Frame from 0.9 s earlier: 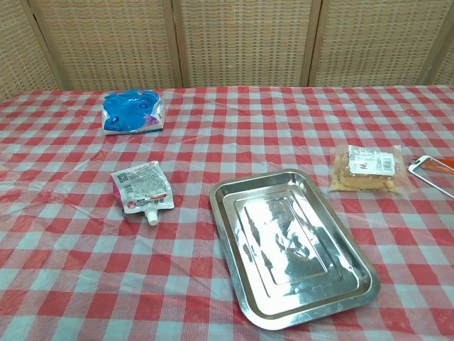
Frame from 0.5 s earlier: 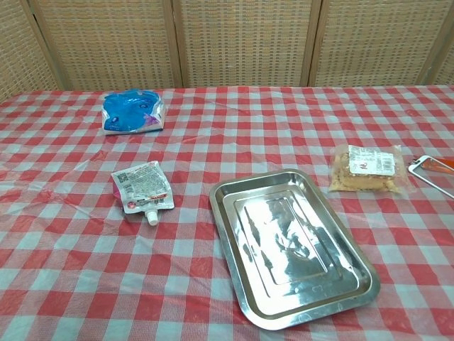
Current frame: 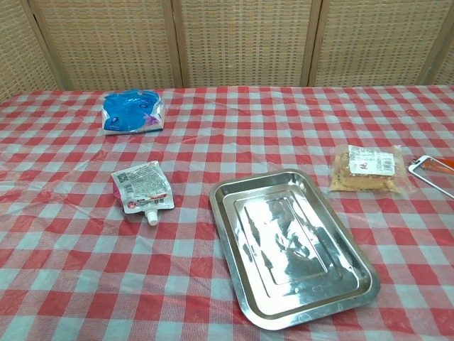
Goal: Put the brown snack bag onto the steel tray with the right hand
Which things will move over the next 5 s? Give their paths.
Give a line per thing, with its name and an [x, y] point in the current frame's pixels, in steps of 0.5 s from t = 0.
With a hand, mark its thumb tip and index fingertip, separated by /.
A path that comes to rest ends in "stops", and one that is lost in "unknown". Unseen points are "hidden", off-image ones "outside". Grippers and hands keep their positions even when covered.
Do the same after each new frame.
brown snack bag: [368, 169] [368, 169] [368, 169] [368, 169] [368, 169] [368, 169] [365, 168] [323, 163] [289, 180] [289, 233] [290, 232]
right hand: outside outside [422, 173]/[383, 88] [390, 176]/[355, 103] [367, 183]/[336, 121] [379, 190]/[350, 135] [372, 188]/[362, 145] [334, 185]/[317, 135] [306, 199]/[279, 147] [310, 212]/[262, 132] [365, 175]/[323, 95]

